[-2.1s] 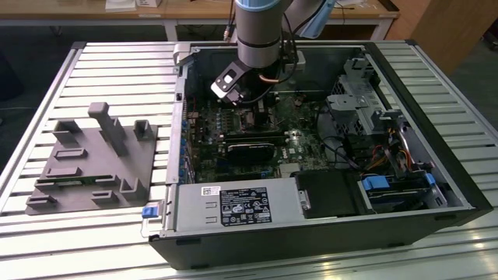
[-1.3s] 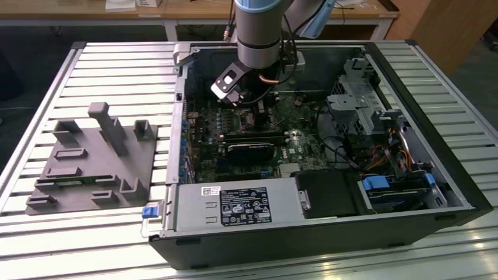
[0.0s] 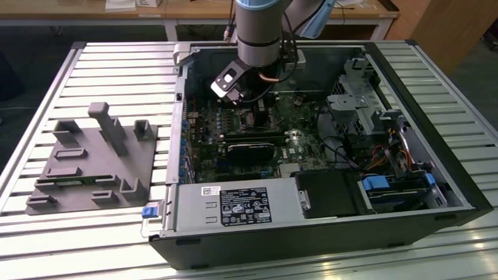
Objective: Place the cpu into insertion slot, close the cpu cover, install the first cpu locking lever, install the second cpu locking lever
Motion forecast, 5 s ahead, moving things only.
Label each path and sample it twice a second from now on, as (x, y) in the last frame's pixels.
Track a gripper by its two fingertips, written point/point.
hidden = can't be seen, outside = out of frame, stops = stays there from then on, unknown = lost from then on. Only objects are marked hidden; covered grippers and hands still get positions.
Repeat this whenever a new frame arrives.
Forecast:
gripper: (258, 132)/(256, 116) (259, 129)/(256, 113) (259, 128)/(256, 112) (259, 128)/(256, 112) (258, 125)/(257, 115) (258, 123)/(257, 118) (258, 120)/(258, 120) stops

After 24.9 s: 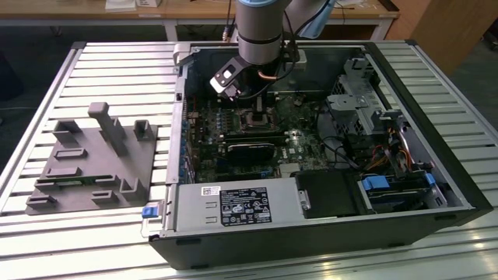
gripper: (257, 123)/(257, 123) (257, 123)/(257, 123) (258, 123)/(258, 123) (258, 121)/(258, 121) (258, 119)/(258, 118) (258, 116)/(258, 115) (259, 113)/(259, 113) stops

